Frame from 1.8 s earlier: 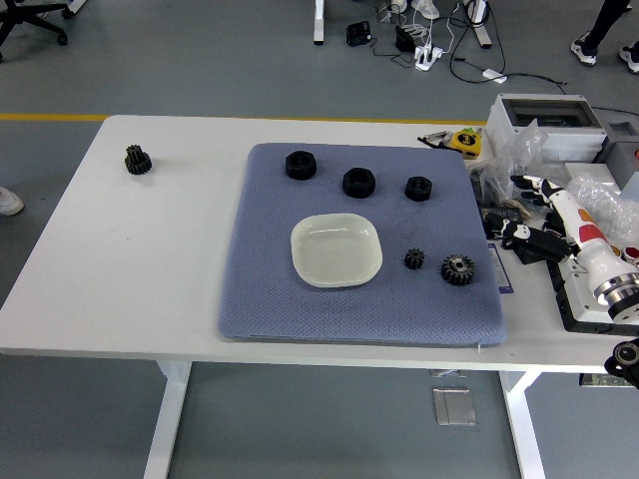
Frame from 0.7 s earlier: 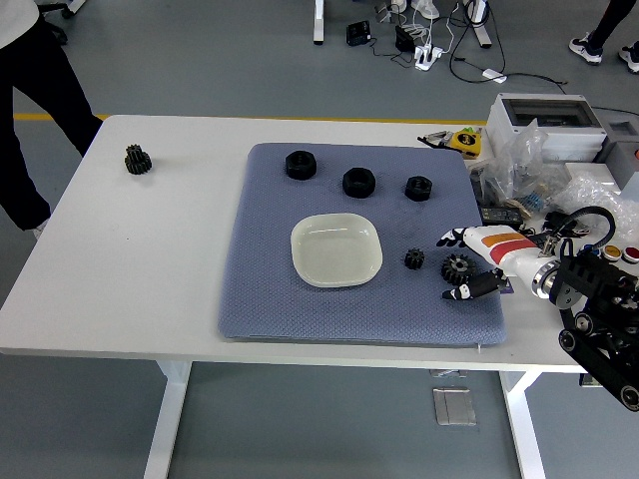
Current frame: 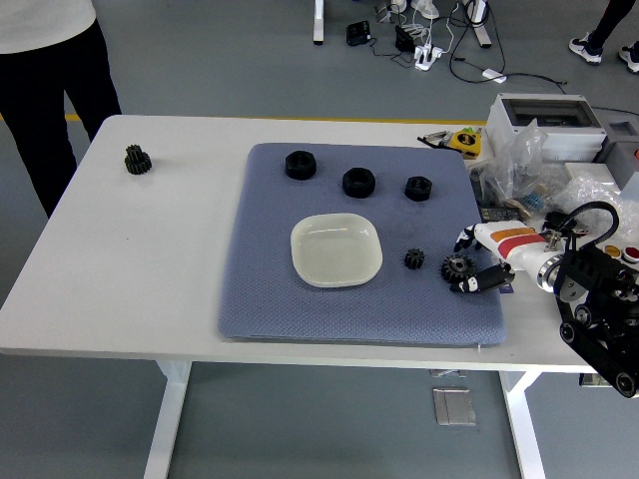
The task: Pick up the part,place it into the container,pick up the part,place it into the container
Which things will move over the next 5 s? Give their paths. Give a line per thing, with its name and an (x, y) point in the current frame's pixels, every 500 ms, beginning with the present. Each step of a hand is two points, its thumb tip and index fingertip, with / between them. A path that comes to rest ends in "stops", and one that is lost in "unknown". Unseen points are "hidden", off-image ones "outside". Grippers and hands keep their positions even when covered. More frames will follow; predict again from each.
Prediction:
large black gear: (457, 269) (456, 268) (455, 269) (455, 269) (452, 264) (417, 245) (362, 225) (352, 244) (350, 265) stops
white and black robot hand: (450, 287)/(455, 249) (449, 288)/(459, 252) (447, 286)/(459, 255) (448, 284)/(459, 254) (444, 279)/(455, 248) (409, 262)/(418, 229) (356, 242)/(361, 208) (350, 252)/(338, 201) (350, 256)/(329, 191) (378, 269)/(366, 213) (399, 280)/(399, 236)

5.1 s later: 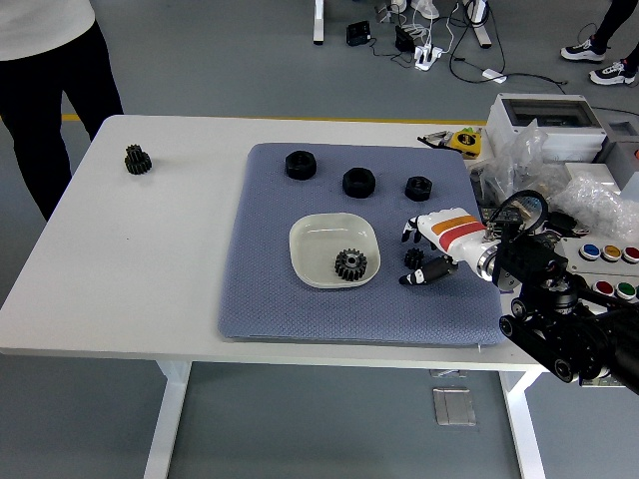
white and black robot hand: (399, 281)/(402, 241) (409, 267)/(413, 247) (412, 267)/(418, 247) (407, 262)/(412, 244) (405, 262)/(412, 241) (403, 273)/(412, 243) (403, 277)/(415, 247) (402, 277)/(417, 249) (405, 272)/(421, 251) stops

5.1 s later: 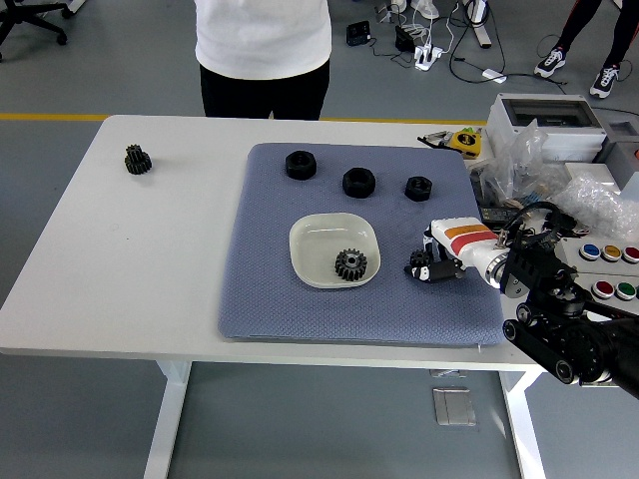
large black gear: (350, 264) (350, 264) (350, 264) (350, 264) (350, 264) (350, 264) (363, 267) (372, 270) stops
small black gear: (419, 259) (397, 246) (355, 239) (350, 249) (349, 255) (348, 256) (360, 257) (370, 260) stops
white square dish: (334, 250) (334, 250) (334, 250) (334, 250) (334, 250) (334, 250) (347, 251) (357, 254) stops
white and black robot hand: (404, 268)/(426, 251) (382, 255)/(405, 238) (341, 250)/(361, 228) (344, 263)/(356, 239) (342, 273)/(353, 245) (356, 259)/(363, 231) (396, 235)/(410, 204) (479, 181)/(501, 150) (577, 157)/(562, 163) (601, 173)/(581, 177) (610, 177)/(585, 178)
human hand with bracelet: outside outside outside outside (221, 106)/(219, 116) (283, 210)/(273, 228) (308, 245)/(302, 253) (312, 197)/(298, 222) (4, 40)/(8, 47) outside outside

